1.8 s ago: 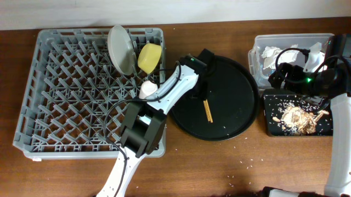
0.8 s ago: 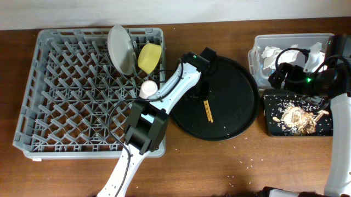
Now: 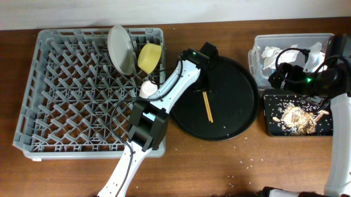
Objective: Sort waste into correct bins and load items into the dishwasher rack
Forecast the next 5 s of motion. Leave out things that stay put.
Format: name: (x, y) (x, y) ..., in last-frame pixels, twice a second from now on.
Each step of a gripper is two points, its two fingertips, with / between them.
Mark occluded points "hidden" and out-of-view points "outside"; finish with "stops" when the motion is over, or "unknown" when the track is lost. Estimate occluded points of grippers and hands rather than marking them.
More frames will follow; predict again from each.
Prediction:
wooden chopstick: (203, 94) (202, 94) (197, 96) (176, 75) (142, 85) (125, 104) (124, 107) (123, 109) stops
wooden chopstick: (206, 95) (206, 95) (206, 95) (206, 95) (206, 95) (206, 95) (206, 95) (206, 95) (207, 95) (190, 78) (147, 78)
robot's left gripper: (189, 93)/(202, 91) (191, 90)/(204, 88) (194, 93)/(196, 92) (188, 65)/(188, 65) (127, 83)/(127, 83) (120, 90)/(133, 90) (184, 87)/(198, 85) (204, 93)/(216, 93) (203, 98)/(211, 99) (201, 97)/(201, 97) (142, 61)/(142, 61)

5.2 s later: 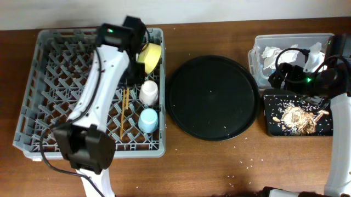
wooden chopstick: (129, 81) (129, 102) (131, 107) stops
robot's left gripper: (129, 86)/(129, 86) (124, 104)/(131, 105) (109, 68)/(136, 66) (108, 68)/(140, 65) (108, 68)/(140, 65) (108, 68)/(140, 65) (108, 68)/(140, 65) (91, 85)/(121, 83) (78, 125)/(110, 122) (80, 128)/(111, 126) (80, 128)/(111, 126)
robot's right gripper: (269, 79)/(295, 90) (269, 79)/(296, 90) (269, 79)/(296, 90) (264, 80)/(293, 87) (243, 114)/(274, 106) (238, 123)/(266, 116) stops

